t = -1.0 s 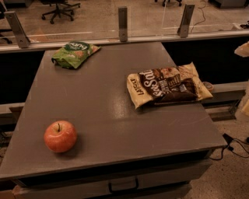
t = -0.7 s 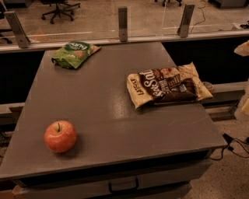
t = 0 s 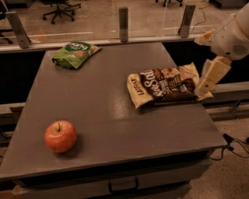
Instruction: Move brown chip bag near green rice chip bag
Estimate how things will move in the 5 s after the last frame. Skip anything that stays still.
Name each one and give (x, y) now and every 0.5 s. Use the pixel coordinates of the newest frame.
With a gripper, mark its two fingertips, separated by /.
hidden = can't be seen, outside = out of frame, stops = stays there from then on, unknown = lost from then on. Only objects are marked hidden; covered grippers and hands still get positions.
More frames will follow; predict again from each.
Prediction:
brown chip bag: (168, 86) (168, 86) (168, 86) (168, 86) (168, 86) (168, 86) (168, 86) (167, 84) (167, 79) (169, 69) (170, 62)
robot gripper: (196, 94)/(195, 40) (181, 88)/(181, 46) (178, 81)/(177, 60) (176, 77)/(176, 66) (175, 83)/(175, 59) (174, 90)/(175, 54) (171, 94)/(172, 58) (168, 91)/(169, 63) (166, 83)/(170, 65) (170, 68)/(174, 57) (172, 59)/(175, 51)

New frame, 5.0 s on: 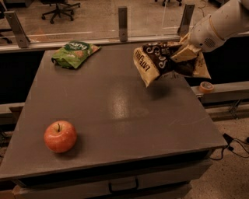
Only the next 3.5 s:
brown chip bag: (170, 62) (146, 57) (124, 51) (111, 48) (105, 52) stops
robot gripper: (172, 59)/(175, 51) (148, 55)/(152, 47) (127, 49)/(131, 41) (112, 47)/(116, 40) (106, 51)/(109, 44) (103, 56)/(108, 41) (104, 56)/(110, 38) (107, 54)/(113, 36)

